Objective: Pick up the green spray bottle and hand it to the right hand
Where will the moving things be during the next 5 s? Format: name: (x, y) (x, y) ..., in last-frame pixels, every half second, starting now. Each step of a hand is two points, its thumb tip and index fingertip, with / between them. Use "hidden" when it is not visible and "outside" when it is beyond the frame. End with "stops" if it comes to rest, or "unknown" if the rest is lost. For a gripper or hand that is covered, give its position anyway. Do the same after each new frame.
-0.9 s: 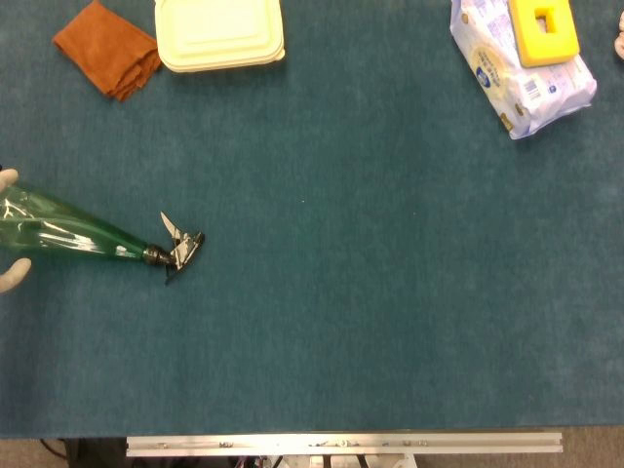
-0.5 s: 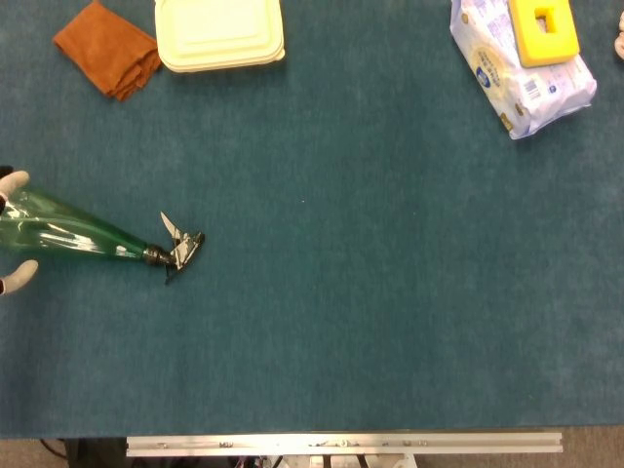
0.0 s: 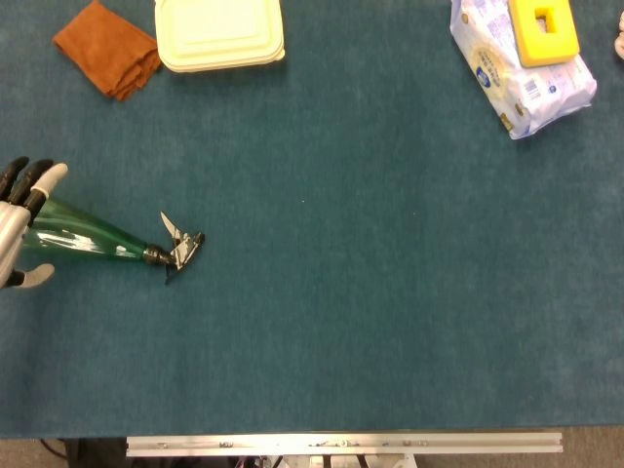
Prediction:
green spray bottle: (80, 232) (80, 232) (80, 232) (85, 232) (110, 228) (160, 214) (202, 210) (229, 207) (249, 206) (257, 209) (261, 212)
left robot hand: (53, 268)/(65, 168) (43, 260)/(68, 167) (35, 258)/(68, 169) (35, 256)/(68, 178) (64, 255)/(86, 187) (123, 255)/(139, 184) (179, 261)/(190, 185) (212, 266)/(215, 186) (235, 270)/(233, 188) (243, 275)/(241, 193) (248, 279)/(244, 197)
right robot hand: outside outside outside outside outside outside (484, 234)/(488, 124) (392, 226)/(395, 117) (319, 215)/(327, 101) (284, 208)/(299, 83) (264, 196)/(277, 81)

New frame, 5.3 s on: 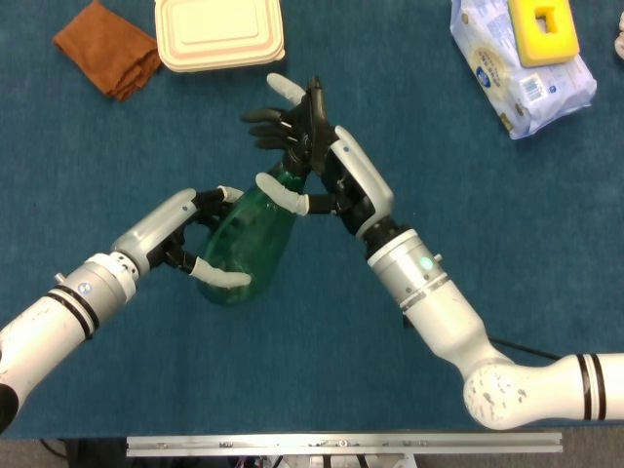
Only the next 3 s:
green spray bottle: (260, 214) (264, 213) (266, 213) (267, 208) (283, 199) (325, 180) (360, 160)
left robot hand: (251, 279)/(244, 196) (253, 279)/(247, 195) (253, 279)/(248, 195) (253, 274)/(249, 190) (247, 273)/(259, 175) (230, 268)/(250, 162) (216, 258)/(240, 151)
right robot hand: (257, 177)/(268, 78) (264, 161)/(249, 101) (269, 153)/(251, 100) (273, 146)/(254, 100) (296, 126)/(266, 90) (336, 104)/(286, 84) (356, 97)/(304, 89)

